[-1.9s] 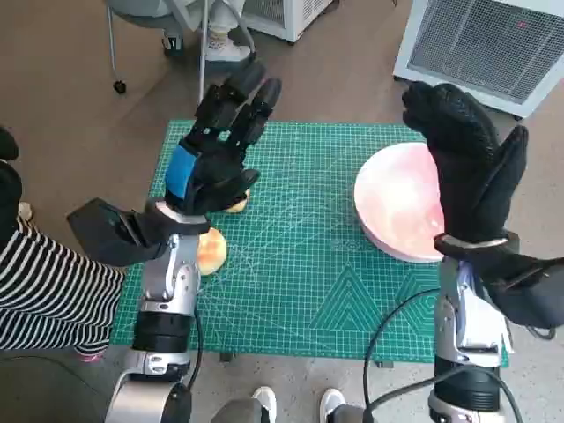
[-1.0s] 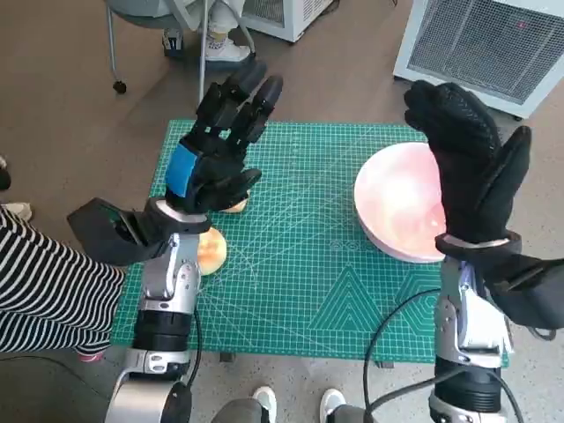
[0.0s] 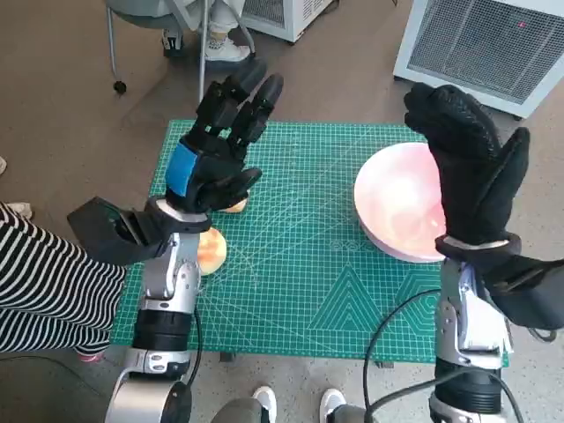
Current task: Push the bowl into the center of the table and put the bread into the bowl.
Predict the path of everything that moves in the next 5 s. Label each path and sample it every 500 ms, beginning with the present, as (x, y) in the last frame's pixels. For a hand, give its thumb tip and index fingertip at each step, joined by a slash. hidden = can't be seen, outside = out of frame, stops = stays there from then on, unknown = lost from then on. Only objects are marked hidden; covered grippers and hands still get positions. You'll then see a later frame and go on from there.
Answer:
pink bowl: (422, 202) (422, 202) (422, 202) (422, 202) (422, 202) (395, 203) (365, 204) (345, 207) (329, 211) (325, 211) (324, 211)
hand on the left: (258, 173)/(261, 63) (257, 171)/(259, 60) (256, 170)/(257, 60) (256, 171)/(257, 62) (256, 171)/(256, 63) (251, 172)/(251, 64) (244, 174)/(244, 66) (235, 175)/(233, 71) (236, 176)/(233, 69) (240, 178)/(236, 72) (258, 177)/(258, 70)
hand on the right: (523, 131)/(444, 88) (549, 137)/(505, 93) (562, 150)/(541, 106) (562, 172)/(539, 135) (562, 194)/(538, 163) (530, 179)/(494, 158) (495, 164)/(452, 151) (474, 159)/(430, 145) (454, 149)/(410, 138) (478, 128)/(435, 115) (518, 119)/(459, 84)

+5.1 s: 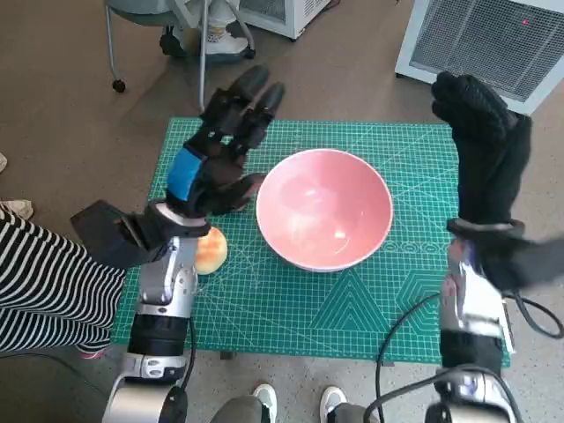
hand on the left: (262, 177)/(264, 70) (267, 178)/(277, 62) (243, 170)/(261, 64) (211, 166)/(235, 79) (203, 178)/(229, 105) (207, 195)/(239, 133) (208, 205)/(240, 151) (209, 210)/(239, 163) (211, 213)/(236, 174) (211, 214)/(236, 179) (211, 214)/(236, 180)
hand on the right: (526, 118)/(464, 78) (525, 143)/(449, 95) (523, 154)/(442, 102) (521, 154)/(440, 102) (521, 154)/(440, 103) (523, 156)/(443, 105) (523, 161)/(446, 109) (525, 164)/(449, 112) (527, 167)/(453, 115) stops

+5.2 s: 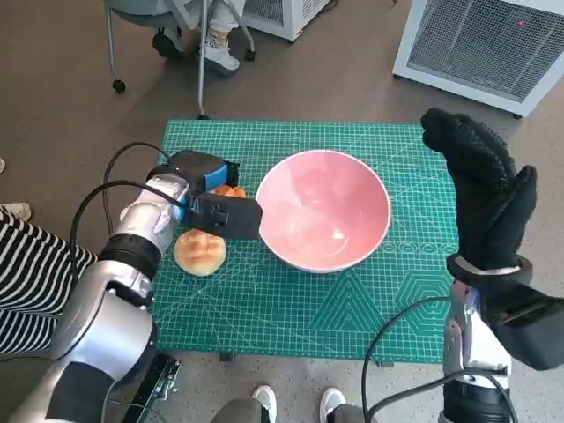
long ridged bread: (217, 196) (248, 157) (279, 119) (308, 134) (322, 177) (327, 210) (330, 231) (340, 218) (324, 226) (316, 230) (313, 231)
hand on the left: (211, 214)/(236, 180) (239, 174)/(268, 138) (266, 135)/(300, 95) (291, 147)/(330, 113) (302, 186)/(345, 161) (305, 215)/(354, 188) (295, 232)/(357, 192) (262, 227)/(332, 161) (203, 228)/(267, 154) (184, 240)/(242, 168) (192, 259)/(245, 196)
hand on the right: (530, 169)/(456, 116) (530, 169)/(456, 117) (531, 169)/(457, 117) (533, 172)/(457, 118) (534, 173)/(458, 120) (533, 175)/(459, 122) (529, 177)/(458, 125) (521, 179)/(452, 127) stops

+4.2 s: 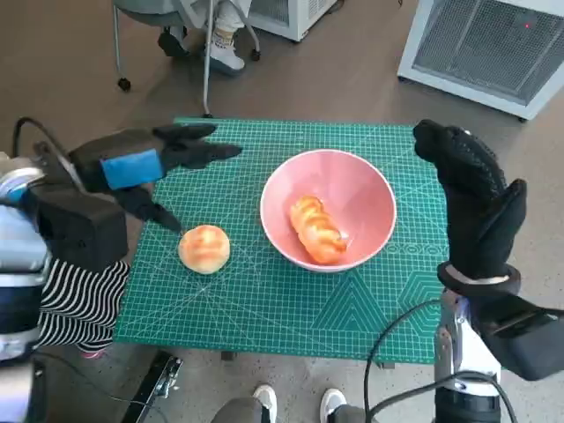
round bread bun: (201, 250) (201, 250) (201, 250) (201, 249) (202, 243) (206, 221) (211, 195) (257, 186) (318, 196) (340, 215) (344, 207)
hand on the left: (180, 229)/(241, 151) (188, 248)/(243, 179) (195, 267)/(246, 207) (201, 281)/(247, 231) (200, 275)/(245, 236) (205, 251)/(245, 218) (211, 222)/(246, 195) (256, 213)/(290, 189) (316, 224)/(351, 205) (331, 242)/(386, 206) (336, 247)/(394, 191)
hand on the right: (520, 182)/(451, 130) (521, 182)/(451, 130) (521, 182)/(451, 130) (522, 182)/(452, 131) (525, 184)/(453, 132) (525, 183)/(454, 132) (525, 182)/(455, 132) (526, 180)/(456, 131) (531, 181)/(460, 130) (534, 183)/(463, 131) (537, 184)/(465, 132)

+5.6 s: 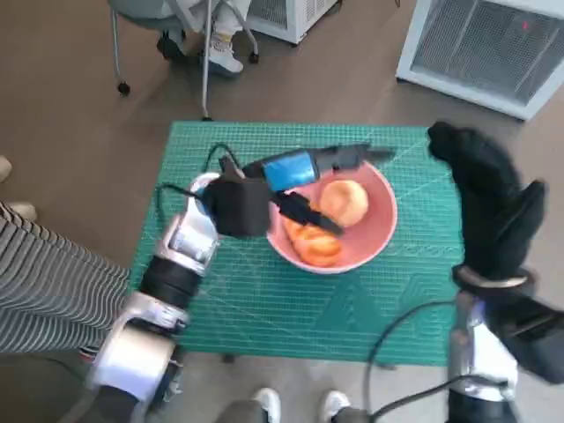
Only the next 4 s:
hand on the left: (341, 232)/(393, 154) (292, 162)/(301, 48) (268, 166)/(269, 53) (263, 169)/(264, 58) (266, 173)/(268, 67) (268, 183)/(274, 77) (266, 190)/(273, 83) (263, 194)/(270, 85) (261, 197)/(266, 86)
hand on the right: (538, 184)/(466, 130) (553, 150)/(472, 95) (538, 141)/(461, 89) (535, 142)/(460, 91) (526, 145)/(454, 96) (515, 149)/(442, 103) (506, 160)/(436, 114) (499, 165)/(430, 119) (492, 170)/(424, 123)

